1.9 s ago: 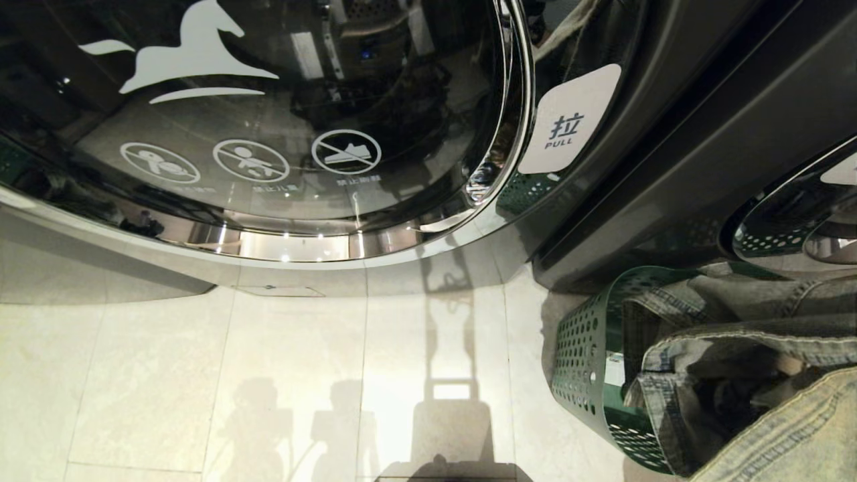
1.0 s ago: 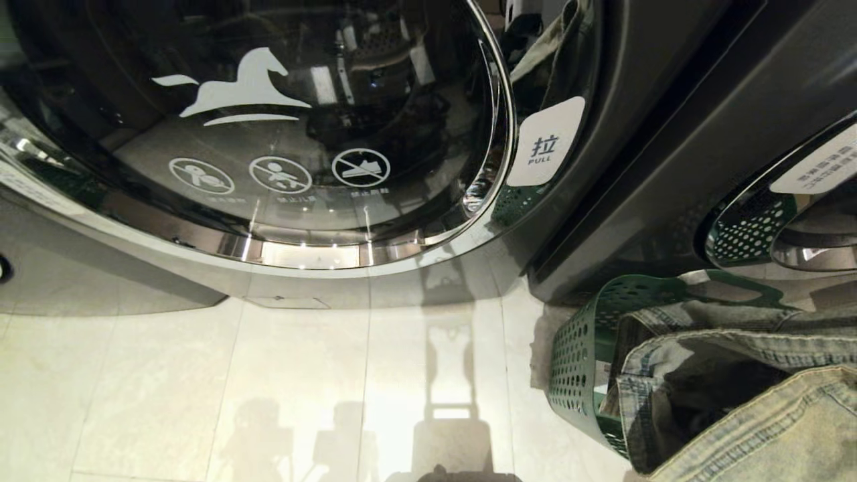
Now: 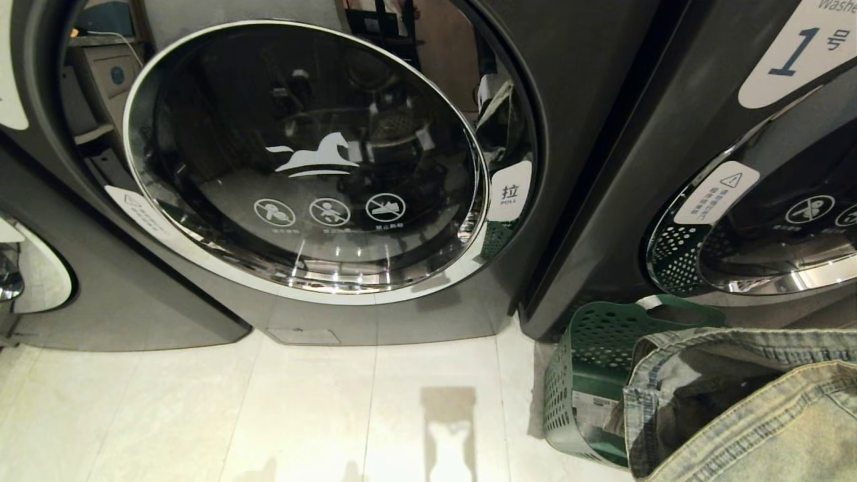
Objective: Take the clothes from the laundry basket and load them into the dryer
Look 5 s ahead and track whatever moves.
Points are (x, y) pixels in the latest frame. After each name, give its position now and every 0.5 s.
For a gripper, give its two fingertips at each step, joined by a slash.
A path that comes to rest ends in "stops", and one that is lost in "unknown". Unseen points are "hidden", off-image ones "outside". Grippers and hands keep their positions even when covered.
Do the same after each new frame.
faded denim garment: (755, 422) (753, 432) (757, 446) (763, 456) (767, 461) (764, 462) (761, 463) (761, 462) (763, 459) (763, 452) (761, 443)

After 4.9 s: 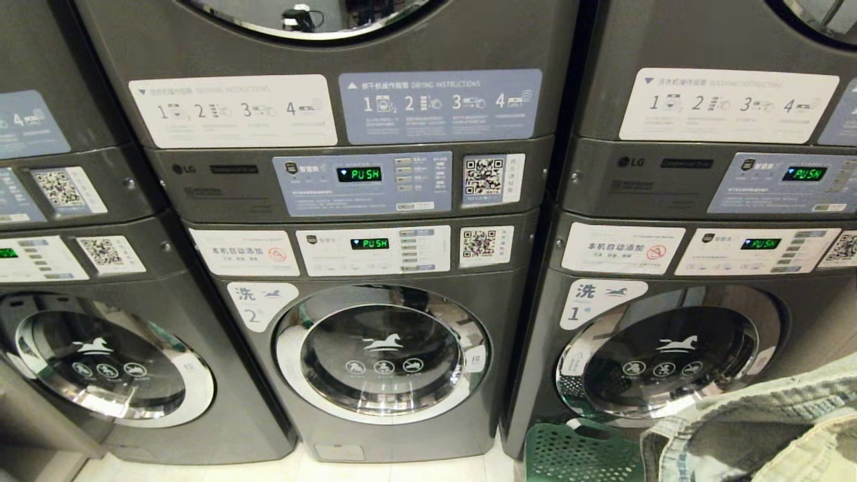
faded denim garment: (763, 445) (756, 441) (753, 443) (757, 451) (768, 468) (745, 470) (693, 442) (667, 430) hidden hidden hidden
robot's right gripper: outside outside outside outside outside (833, 467)/(843, 468) (722, 370)/(731, 372) (687, 350)/(694, 351) (679, 344)/(689, 347) (676, 345)/(724, 357) (688, 345)/(740, 359)

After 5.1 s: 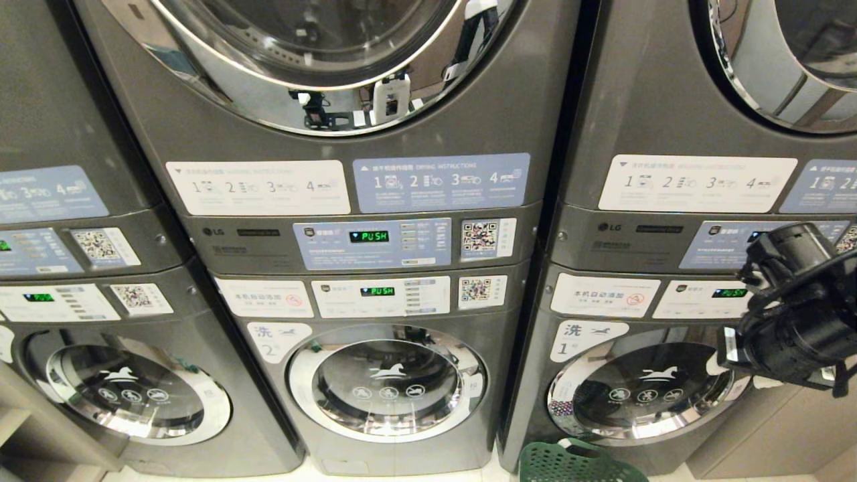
robot's right gripper: (703, 351)/(746, 362) (799, 446)/(802, 447) outside outside outside outside outside outside stops

